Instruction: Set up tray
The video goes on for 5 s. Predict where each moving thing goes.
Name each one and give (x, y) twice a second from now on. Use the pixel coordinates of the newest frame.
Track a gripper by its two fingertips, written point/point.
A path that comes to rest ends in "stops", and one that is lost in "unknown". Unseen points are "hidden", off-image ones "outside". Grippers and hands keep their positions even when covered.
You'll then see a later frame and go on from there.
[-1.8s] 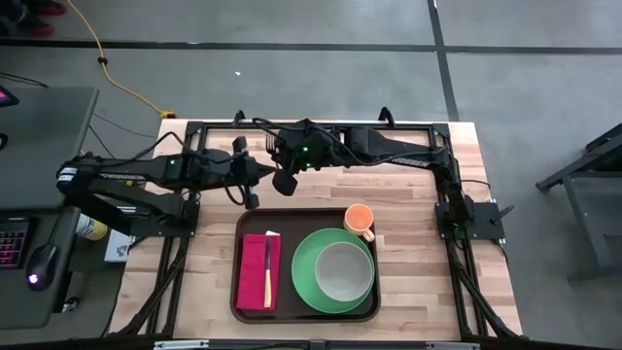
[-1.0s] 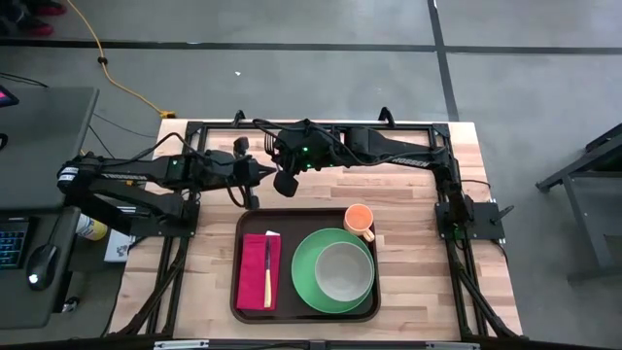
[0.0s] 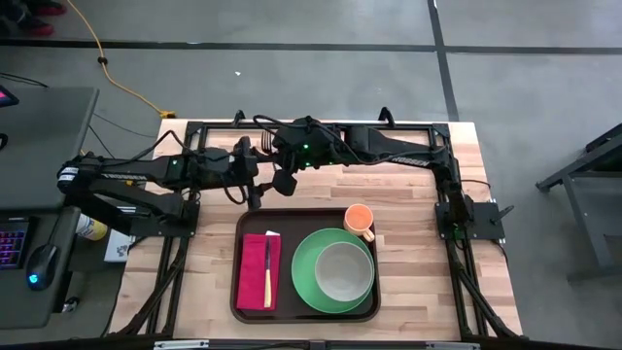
fork with blue handle: (272, 157) (274, 157) (275, 160) (276, 161) (276, 171) (259, 171) (239, 174) hidden hidden hidden hidden
robot's left gripper: (278, 158)/(283, 181) (281, 171)/(282, 178) (282, 173)/(282, 173) (281, 172)/(281, 172) (280, 172)/(280, 172) (255, 174)/(255, 174) (223, 179)/(223, 179) (223, 209)/(223, 209) (244, 244)/(244, 244) (238, 268)/(238, 268) (245, 279)/(245, 279)
robot's right gripper: (269, 160)/(269, 160) (271, 153)/(271, 153) (271, 155)/(271, 155) (271, 157)/(271, 157) (266, 158)/(268, 151) (282, 132)/(287, 125) (308, 130)/(313, 125) (324, 117)/(329, 110) (345, 91)/(348, 84) (349, 89)/(352, 82) (350, 91)/(353, 84)

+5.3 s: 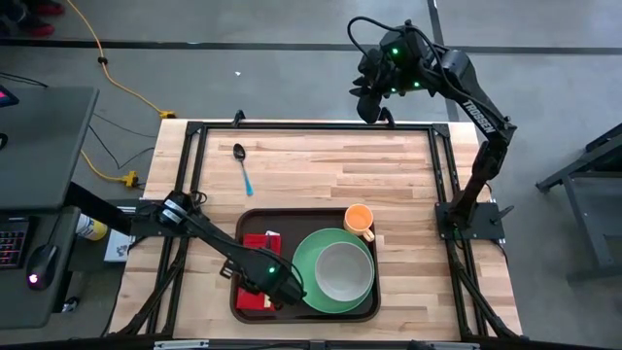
robot's left gripper: (246, 284)/(246, 284) (247, 289)/(247, 289) (250, 292)/(252, 293) (255, 282)/(261, 285) (263, 216)/(270, 220) (224, 138)/(231, 143) (190, 128)/(196, 135) (189, 128)/(193, 136) (176, 125)/(180, 134) (176, 134)/(178, 143) (176, 135)/(178, 144)
robot's right gripper: (350, 93)/(353, 86) (350, 94)/(353, 88) (351, 98)/(354, 91) (353, 101)/(356, 94) (355, 135)/(354, 129) (337, 195)/(333, 188) (278, 215)/(280, 208) (278, 249)/(283, 244) (271, 266)/(277, 264) (263, 255)/(269, 255) (259, 237)/(264, 236)

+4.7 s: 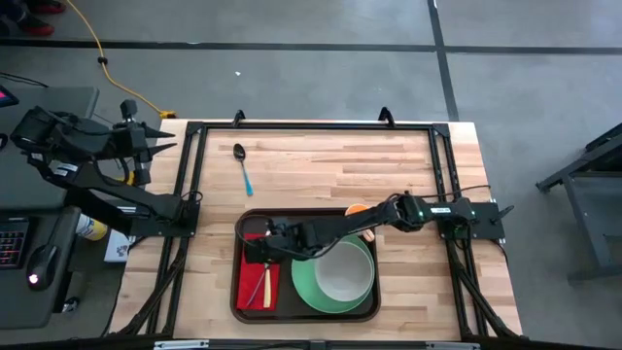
fork with blue handle: (260, 281) (260, 281) (260, 281) (260, 281) (260, 281) (260, 281) (260, 281) (264, 284) (268, 288) (271, 291) (275, 294)
dark brown tray: (305, 265) (305, 265) (305, 265) (305, 265) (305, 265) (305, 265) (305, 265) (309, 268) (313, 272) (317, 275) (321, 277)
green plate: (332, 270) (332, 270) (332, 270) (332, 270) (332, 270) (332, 270) (332, 270) (336, 273) (340, 277) (344, 280) (348, 282)
grey bowl: (344, 271) (344, 271) (344, 271) (344, 271) (344, 271) (344, 271) (344, 271) (348, 274) (352, 278) (356, 281) (360, 283)
orange mug: (359, 221) (359, 221) (359, 221) (359, 221) (359, 221) (359, 221) (359, 221) (362, 223) (367, 226) (370, 229) (374, 231)
red folded napkin: (259, 271) (259, 271) (259, 271) (259, 271) (259, 271) (259, 271) (259, 271) (262, 274) (266, 278) (269, 282) (273, 284)
knife with cream handle: (267, 272) (267, 272) (267, 272) (267, 272) (267, 272) (267, 272) (267, 272) (270, 275) (274, 279) (278, 282) (282, 285)
robot's right gripper: (260, 254)/(266, 253) (263, 218)/(264, 218) (335, 204)/(335, 204) (403, 272)/(403, 272) (376, 315)/(376, 315) (363, 308)/(363, 308) (363, 311)/(363, 311) (363, 313)/(363, 313) (371, 318)/(371, 318) (382, 326)/(382, 326) (385, 326)/(385, 326)

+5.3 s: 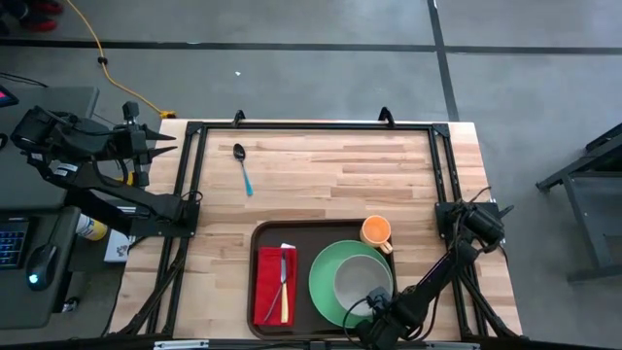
robot's left gripper: (177, 138)/(178, 147) (177, 138)/(178, 147) (177, 138)/(178, 147) (177, 138)/(178, 147) (177, 138)/(178, 147) (177, 138)/(178, 147) (178, 141)/(179, 150) (198, 169)/(200, 175) (245, 214)/(248, 218) (245, 253)/(250, 257) (266, 266)/(272, 270)
robot's right gripper: (382, 323)/(382, 323) (373, 316)/(373, 316) (375, 318)/(375, 318) (383, 313)/(383, 313) (362, 319)/(362, 319) (282, 272)/(282, 272) (264, 237)/(264, 237) (356, 160)/(356, 159) (410, 123)/(410, 123) (433, 133)/(433, 133) (439, 131)/(439, 131)

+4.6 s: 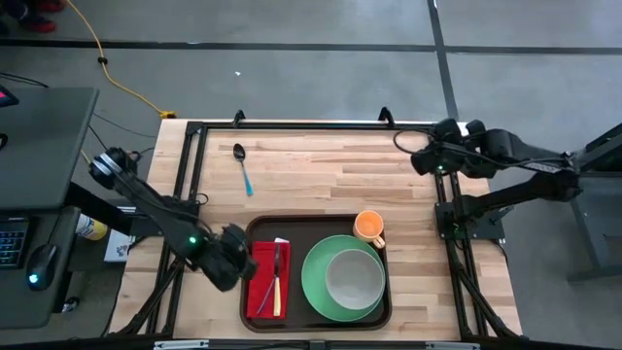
robot's left gripper: (247, 255)/(252, 259) (267, 266)/(274, 270) (272, 273)/(278, 277) (272, 272)/(277, 277) (281, 263)/(286, 268) (285, 258)/(290, 263) (281, 256)/(286, 261) (279, 256)/(288, 264) (278, 262)/(287, 270) (280, 263)/(285, 268) (283, 265)/(283, 266)
robot's right gripper: (434, 136)/(434, 136) (442, 130)/(442, 130) (456, 139)/(456, 139) (448, 154)/(448, 154) stops

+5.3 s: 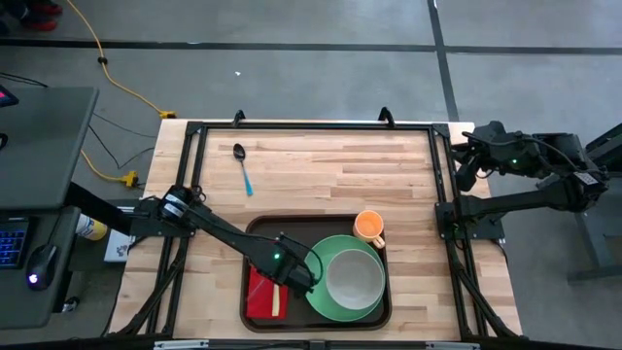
robot's left gripper: (283, 259)/(284, 260) (263, 251)/(264, 251) (264, 254)/(265, 254) (265, 254)/(266, 254) (268, 259)/(272, 261) (269, 254)/(277, 258) (283, 219)/(288, 222) (252, 167)/(256, 170) (238, 161)/(254, 165) (238, 166)/(254, 166) (238, 169)/(252, 168)

